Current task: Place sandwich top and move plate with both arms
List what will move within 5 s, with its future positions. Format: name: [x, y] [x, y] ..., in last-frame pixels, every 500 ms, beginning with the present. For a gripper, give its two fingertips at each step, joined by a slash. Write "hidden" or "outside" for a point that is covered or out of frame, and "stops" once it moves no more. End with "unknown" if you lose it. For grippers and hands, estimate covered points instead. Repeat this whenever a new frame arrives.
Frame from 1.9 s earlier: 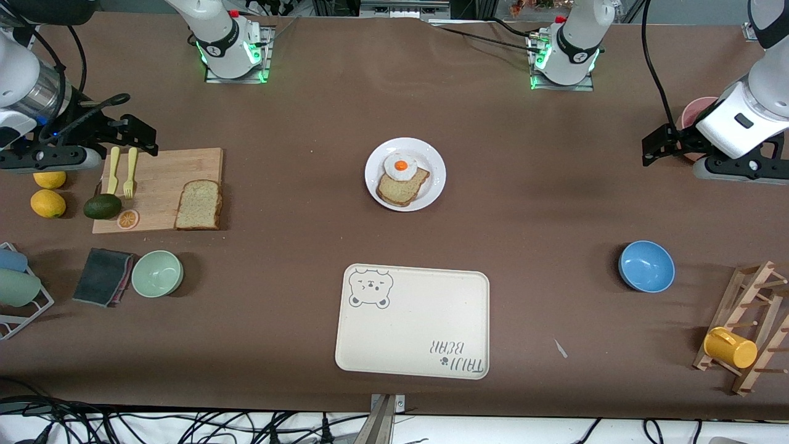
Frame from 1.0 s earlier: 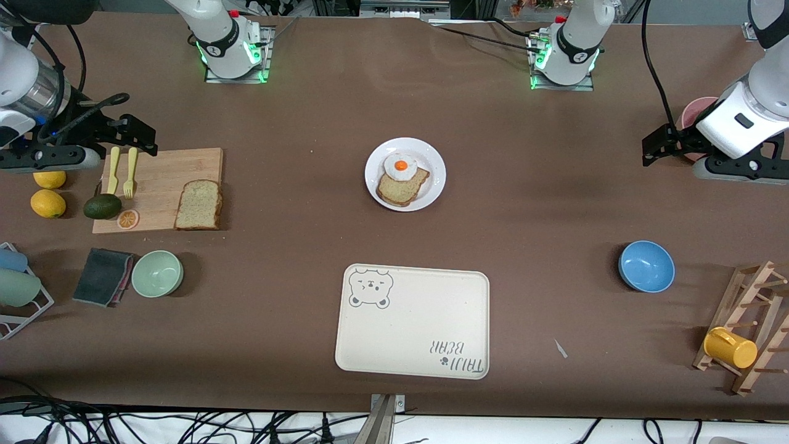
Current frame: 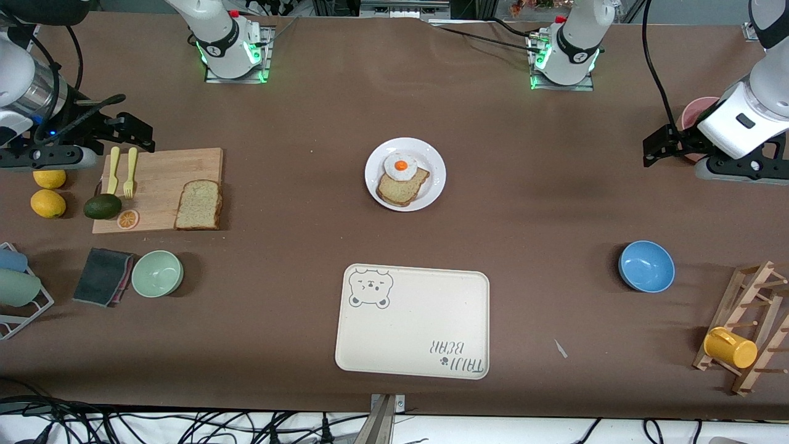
robot's right gripper: [104, 150]/[151, 148] [104, 150]/[151, 148] [105, 150]/[152, 147] [117, 153]/[162, 151] [161, 173]/[203, 171] [175, 194]/[214, 191] [177, 205]/[213, 202] [184, 207]/[220, 205] [196, 212]/[226, 210] [205, 211]/[225, 209] [203, 210]/[220, 209]

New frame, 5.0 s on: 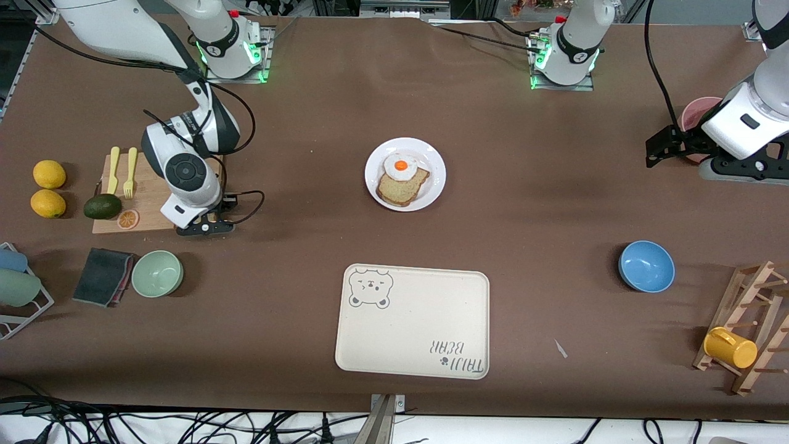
robot's left gripper: [649, 162]/[699, 166] [649, 164]/[699, 168] [649, 165]/[699, 169] [649, 165]/[699, 169] [649, 165]/[699, 169] [651, 165]/[700, 169] [651, 165]/[700, 169] [651, 165]/[700, 169] [651, 165]/[700, 169] [631, 169]/[678, 174] [557, 177]/[589, 188]
robot's right gripper: [202, 210]/[220, 209] [207, 210]/[214, 210] [208, 212]/[212, 212] [223, 213]/[226, 213] [285, 198]/[288, 198] [352, 168]/[355, 169] [392, 162]/[395, 162] [404, 166]/[406, 167] [403, 168]/[417, 173] [381, 164]/[412, 175] [308, 175]/[349, 183]

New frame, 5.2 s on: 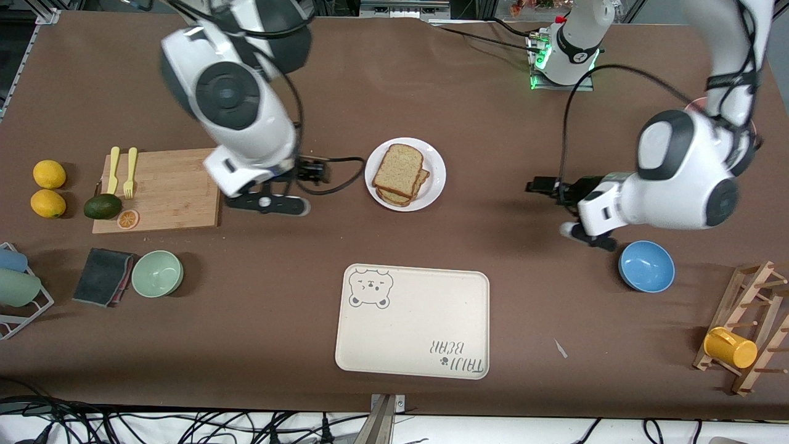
plain bread slice: [398, 170] [398, 170] [398, 170] [398, 170] [399, 173] [402, 178] [405, 184] [410, 220] [408, 267] [405, 298] [404, 301]
white round plate: [406, 174] [406, 174] [406, 174] [406, 174] [406, 176] [408, 182] [410, 188] [414, 223] [411, 268] [408, 298] [406, 300]
sandwich base bread slice: [403, 184] [403, 184] [403, 184] [403, 184] [404, 186] [406, 191] [408, 196] [413, 233] [413, 281] [410, 311] [409, 313]
robot's left gripper: [529, 186]/[557, 198] [454, 195]/[477, 207] [438, 194]/[455, 206] [428, 187]/[440, 198] [430, 189]/[435, 195] [434, 192]/[435, 193] [439, 198]/[439, 199] [449, 230]/[450, 231] [458, 271]/[458, 272] [444, 297]/[444, 297] [443, 300]/[443, 300]
robot's right gripper: [271, 175]/[315, 181] [188, 167]/[236, 167] [89, 146]/[137, 142] [93, 148]/[141, 143] [90, 151]/[138, 147] [87, 151]/[135, 147] [81, 151]/[130, 148] stops

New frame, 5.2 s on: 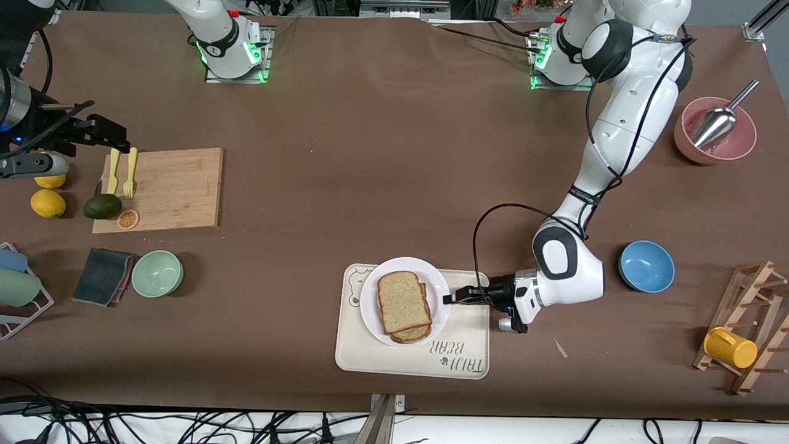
robot's left gripper: [444, 300]/[444, 300] [447, 301]/[450, 302] [459, 305]/[474, 314] [507, 285]/[531, 301] [554, 252]/[594, 264] [603, 205]/[653, 214] [629, 175]/[680, 179] [620, 171]/[668, 174] [619, 168]/[667, 171] stops

